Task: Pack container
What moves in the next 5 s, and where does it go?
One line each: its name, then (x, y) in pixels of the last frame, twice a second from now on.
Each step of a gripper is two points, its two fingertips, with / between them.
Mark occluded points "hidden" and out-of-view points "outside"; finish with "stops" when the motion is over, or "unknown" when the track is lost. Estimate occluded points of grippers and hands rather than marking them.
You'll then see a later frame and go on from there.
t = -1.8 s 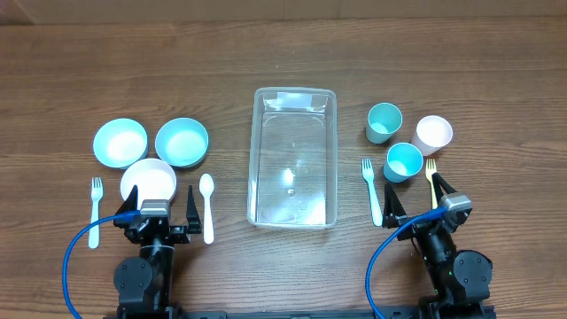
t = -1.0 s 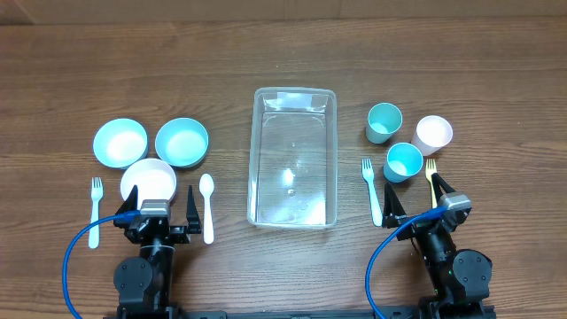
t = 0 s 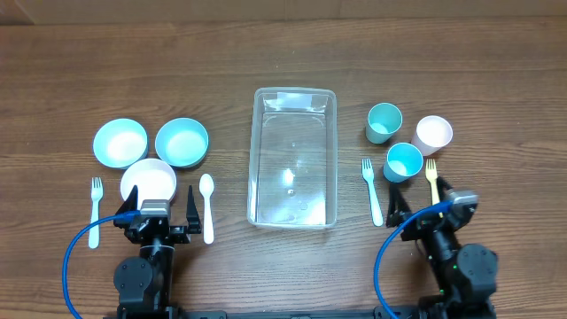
blue cup: (402, 163) (402, 163) (402, 163) (402, 163) (402, 163) (402, 163) (399, 162) (378, 141) (316, 150) (296, 160) (298, 157)
robot's right gripper: (393, 184)/(437, 180) (402, 140)/(453, 144) (398, 156)/(432, 164) (410, 157)/(438, 168) (403, 162)/(425, 170) (410, 164)/(418, 167) (414, 165)/(414, 165) (400, 146)/(400, 146) (347, 128)/(351, 127) (329, 138)/(337, 137) (275, 150)/(301, 141)

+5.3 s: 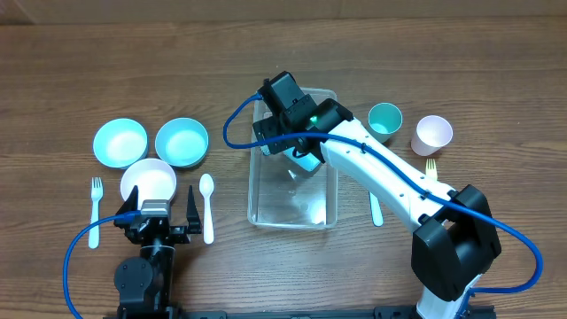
blue cup: (301, 153) (298, 164) (301, 159) (300, 162) hidden hidden hidden (302, 156) (303, 159) (305, 163) (315, 169)
robot's right gripper: (263, 136)/(295, 123) (270, 153)/(300, 125) (273, 171)/(290, 133) (278, 170)/(278, 129) (301, 176)/(300, 143) (290, 178)/(302, 141) (271, 154)/(298, 136) (282, 147)/(313, 145) (286, 142)/(317, 144) (292, 147)/(319, 150) (303, 153)/(329, 153)

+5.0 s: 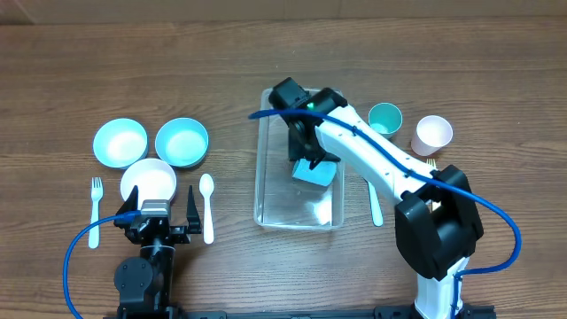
blue cup: (315, 169) (311, 174) (308, 191) (308, 206) (309, 210) (310, 210) (311, 209) (310, 197) (303, 166) (292, 125) (302, 109)
robot's right gripper: (303, 153)/(329, 153) (296, 145)/(323, 143) (288, 167)/(299, 165) (286, 187)/(305, 182) (293, 209)/(311, 203) (310, 198)/(317, 195) (313, 192)/(314, 191) (320, 189)/(320, 189) (323, 151)/(323, 151) (303, 115)/(303, 115) (318, 98)/(318, 98)

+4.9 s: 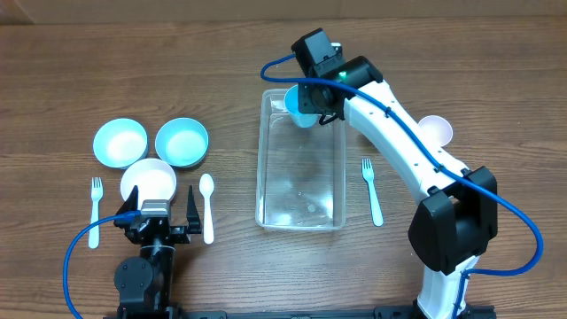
blue cup: (303, 106) (299, 121) (298, 121) (307, 123) stops
pale pink cup: (431, 135) (431, 135) (431, 135) (431, 135) (431, 135) (431, 135) (431, 135) (428, 134) (428, 132) (391, 113) (354, 104)
robot's right gripper: (320, 99)/(320, 99) (316, 114)/(316, 114) (315, 113)/(315, 113) (307, 116)/(324, 115) (365, 110)/(383, 110) (448, 113)/(463, 119) (441, 136)/(452, 141) (442, 139)/(445, 141) (443, 141)/(443, 141) (420, 102)/(420, 102) (344, 102)/(344, 102)

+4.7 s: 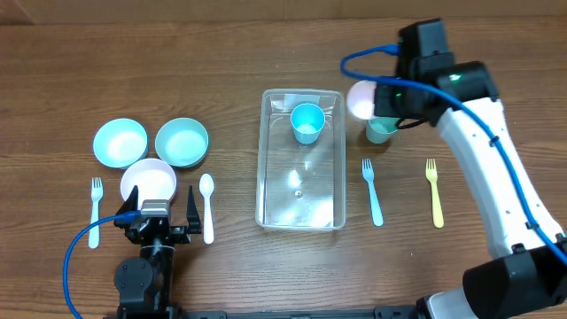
pale pink cup: (365, 101) (347, 105) (328, 109) (310, 113) (309, 116) stops
green cup: (384, 122) (384, 122) (384, 122) (384, 122) (384, 122) (384, 122) (381, 123) (377, 124) (367, 120) (341, 107) (320, 99)
robot's right gripper: (382, 102)/(382, 102) (340, 103)/(340, 103) (334, 105)/(334, 105) (330, 107)/(330, 107) (316, 107)/(342, 105) (394, 102)/(416, 108) (386, 127)/(404, 132) (395, 129)/(395, 129) (400, 114)/(400, 114) (379, 84)/(379, 84) (342, 100)/(342, 100)

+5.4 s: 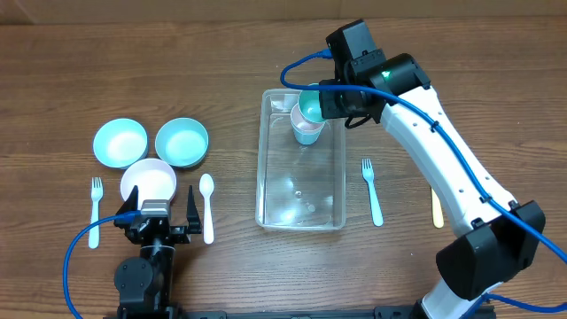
green cup: (316, 105) (310, 114) stops
robot's left gripper: (140, 188)/(189, 188) (140, 188)/(189, 188) (140, 188)/(189, 188) (140, 188)/(190, 188) (138, 192)/(193, 197) (155, 134)/(200, 130) (208, 138)/(231, 142) (192, 146)/(219, 145) (193, 149)/(214, 151) (202, 145)/(205, 145) (197, 144)/(210, 146)
robot's right gripper: (335, 103)/(335, 103) (318, 110)/(342, 107) (358, 92)/(403, 96) (392, 92)/(439, 103) stops

